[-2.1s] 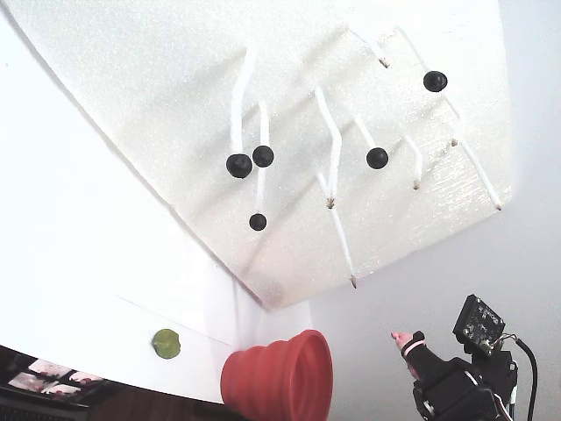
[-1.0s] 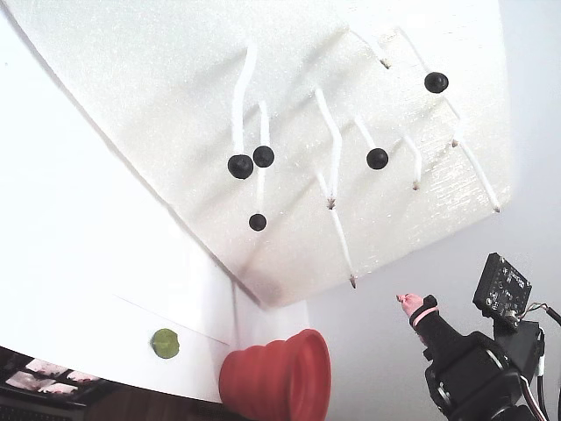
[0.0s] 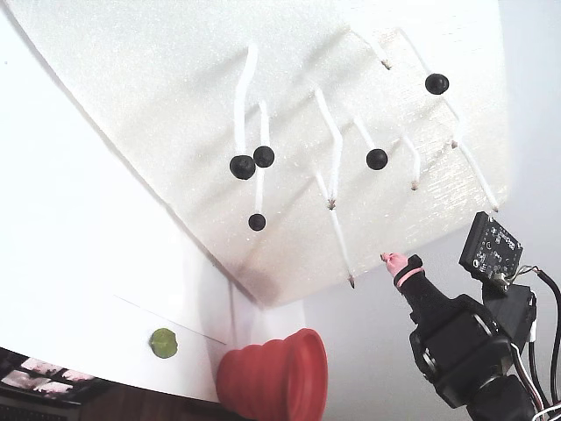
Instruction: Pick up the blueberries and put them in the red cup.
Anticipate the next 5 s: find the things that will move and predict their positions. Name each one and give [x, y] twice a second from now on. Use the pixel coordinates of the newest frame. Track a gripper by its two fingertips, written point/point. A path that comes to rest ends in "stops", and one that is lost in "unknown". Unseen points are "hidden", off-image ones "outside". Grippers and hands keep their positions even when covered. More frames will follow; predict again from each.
black gripper with pink tips: [386, 257]/[404, 293] [390, 226]/[407, 265] [376, 198]/[394, 237] [370, 178]/[389, 216] [363, 163]/[382, 199] [360, 153]/[379, 185] [361, 145]/[378, 175] [361, 142]/[376, 167] [362, 146]/[373, 163] [356, 152]/[367, 169] [350, 158]/[361, 175]

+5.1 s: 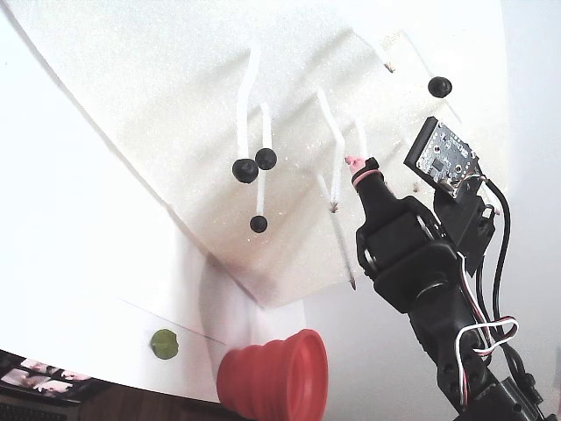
black gripper with pink tips: [349, 160]/[360, 176] [360, 169]/[371, 185] [369, 193]/[380, 208] [381, 235]/[391, 248] [390, 273]/[400, 285] [390, 309]/[400, 321] [391, 346]/[400, 357] [389, 365]/[400, 377] [386, 358]/[399, 375] [394, 334]/[409, 356] [405, 304]/[419, 331]

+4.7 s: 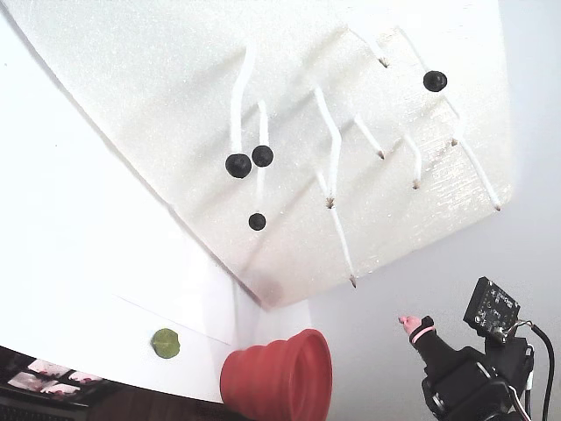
black gripper with pink tips: [401, 320]/[415, 344] [408, 294]/[422, 322] [414, 268]/[428, 301] [420, 239]/[434, 276] [427, 206]/[440, 246] [429, 167]/[443, 209] [428, 130]/[441, 172] [415, 103]/[431, 143] [423, 81]/[437, 120] [421, 68]/[436, 105] [413, 63]/[429, 98]

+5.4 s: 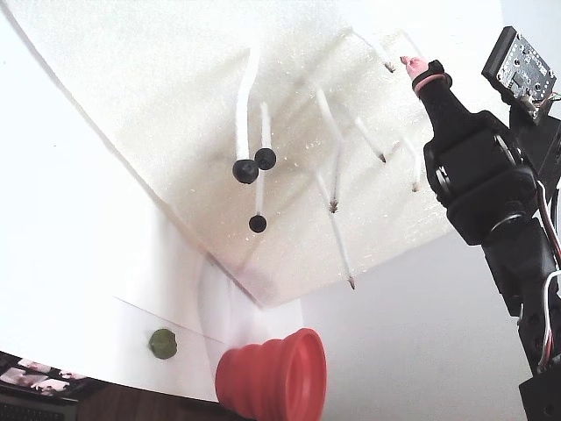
black gripper with pink tips: [405, 60]/[422, 93] [414, 54]/[429, 84] [420, 51]/[433, 77] [418, 59]/[428, 77] [399, 71]/[410, 88] [397, 99]/[408, 115] [411, 133]/[421, 150] [422, 170]/[432, 186] [422, 216]/[432, 231] [429, 259]/[437, 273] [430, 301]/[439, 317]

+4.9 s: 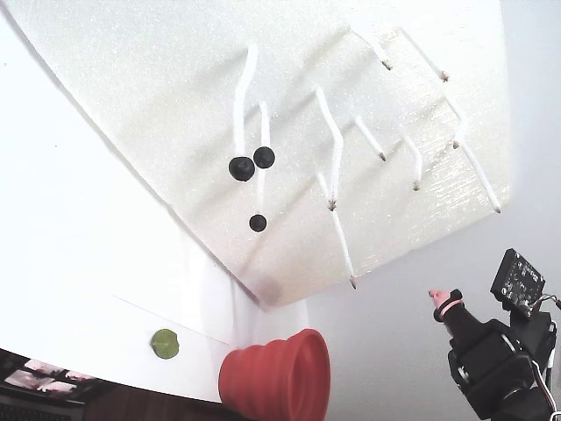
black gripper with pink tips: [432, 293]/[440, 306] [421, 335]/[434, 361] [409, 353]/[423, 378] [398, 370]/[412, 395] [390, 360]/[406, 387] [382, 350]/[400, 378] [377, 337]/[396, 367] [365, 323]/[387, 354] [325, 308]/[355, 338] [310, 280]/[342, 308] [290, 265]/[324, 291]

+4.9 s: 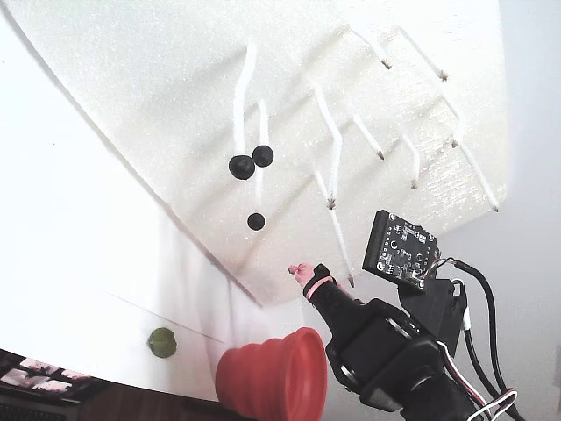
black gripper with pink tips: [292, 269]/[326, 296] [282, 247]/[316, 271] [273, 230]/[306, 254] [249, 228]/[283, 249] [244, 217]/[276, 237] [241, 208]/[272, 227] [237, 205]/[265, 223] [240, 202]/[260, 218] [239, 204]/[257, 219] [232, 212]/[250, 226] [233, 218]/[251, 232]

